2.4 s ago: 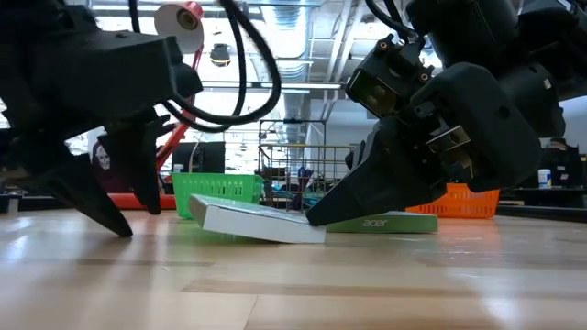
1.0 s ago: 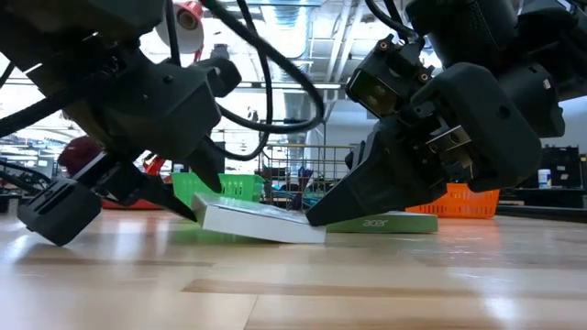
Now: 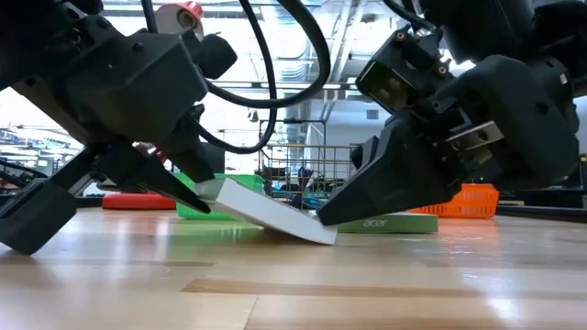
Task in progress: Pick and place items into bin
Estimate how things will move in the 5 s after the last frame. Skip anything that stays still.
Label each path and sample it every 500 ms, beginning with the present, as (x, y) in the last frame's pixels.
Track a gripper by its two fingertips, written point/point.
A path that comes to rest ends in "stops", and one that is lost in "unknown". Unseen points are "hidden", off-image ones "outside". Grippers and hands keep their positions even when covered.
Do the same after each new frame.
white and green flat box: (266, 212) (275, 131) (278, 50) (245, 92) (227, 125) (221, 151) (207, 175) hidden hidden hidden hidden
green plastic basket: (217, 195) (217, 195) (217, 195) (217, 195) (217, 195) (210, 195) (200, 195) stops
robot's left gripper: (218, 204)/(213, 211) (224, 183)/(221, 190) (245, 76)/(246, 81) (219, 113)/(221, 114) (209, 135)/(211, 137) (217, 136)/(222, 139) (222, 131)/(229, 135) (267, 124)/(272, 126) (303, 96)/(308, 97) stops
robot's right gripper: (328, 232)/(328, 232) (352, 159)/(352, 159) (398, 121)/(398, 121) (401, 116)/(401, 116) (401, 116)/(401, 116) (408, 124)/(408, 124) (408, 124)/(408, 124) (433, 153)/(433, 153) (429, 233)/(429, 233) (433, 192)/(433, 192) (418, 196)/(418, 196)

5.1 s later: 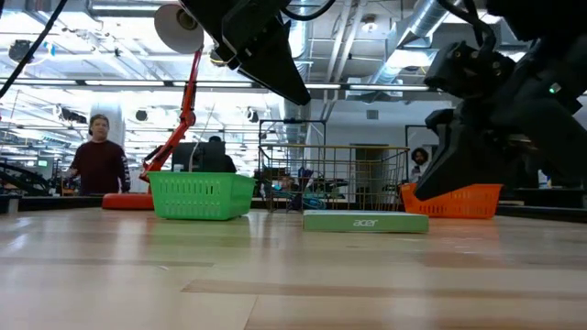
green Acer box: (365, 222) (365, 222) (365, 222) (334, 220) (337, 209) (337, 208) (337, 208) (337, 208) (337, 208) (337, 208) (338, 203)
robot's left gripper: (305, 98)/(309, 99) (305, 99)/(309, 99) (305, 99)/(310, 99) (305, 100)/(309, 99) (299, 106)/(303, 106) (255, 167)/(254, 171) (260, 154)/(255, 161) (265, 165)/(253, 185) (271, 183)/(258, 211) (296, 180)/(283, 208) (308, 179)/(296, 207)
robot's right gripper: (416, 198)/(416, 198) (418, 204)/(418, 204) (414, 209)/(414, 209) (401, 240)/(401, 240) (407, 240)/(407, 240) stops

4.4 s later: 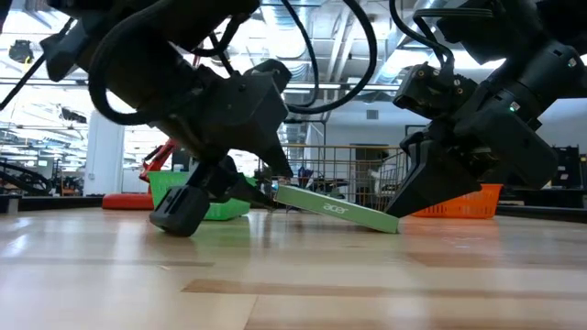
green Acer box: (337, 209) (338, 204) (340, 199) (340, 166) (325, 91) (324, 53) (303, 56) (240, 84) (211, 105) (205, 121) (205, 138)
robot's left gripper: (291, 179)/(279, 207) (308, 180)/(294, 208) (305, 183)/(302, 192) (305, 181)/(303, 187) (288, 84)/(289, 90) (286, 39)/(287, 45) (281, 39)/(282, 44) (233, 63)/(234, 66) (171, 115)/(173, 117) (185, 116)/(188, 118) (194, 128)/(198, 130)
robot's right gripper: (406, 240)/(406, 240) (406, 240)/(406, 240) (405, 238)/(405, 238) (429, 191)/(429, 190) (458, 175)/(458, 175) (464, 201)/(464, 201) (476, 219)/(476, 219) (483, 219)/(483, 219) (476, 214)/(476, 214) (471, 212)/(471, 212) (471, 212)/(471, 212)

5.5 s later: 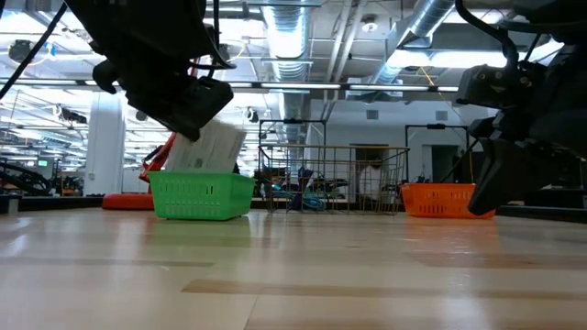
green Acer box: (205, 154) (194, 166) hidden hidden hidden hidden hidden hidden hidden hidden hidden
robot's left gripper: (189, 135)/(195, 138) (190, 130)/(202, 136) (208, 106)/(223, 112) (221, 57)/(236, 61) (222, 62)/(235, 68) outside outside outside outside outside outside
robot's right gripper: (473, 213)/(473, 213) (473, 213)/(473, 213) (472, 213)/(472, 213) (445, 181)/(445, 181) (415, 76)/(415, 76) outside outside outside outside outside outside

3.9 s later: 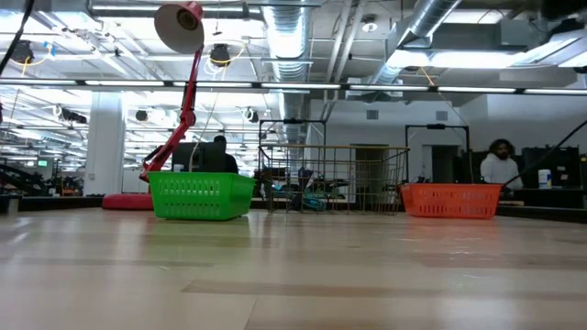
robot's left gripper: outside outside outside (144, 12)/outside (131, 35)/(109, 17) (134, 52)/(115, 37) (135, 52)/(117, 37) (147, 55)/(135, 42) (149, 59)/(138, 46) (142, 105)/(130, 99) (137, 96)/(123, 89)
robot's right gripper: outside outside outside outside outside outside outside (575, 3)/(575, 3) (575, 11)/(575, 11) stops

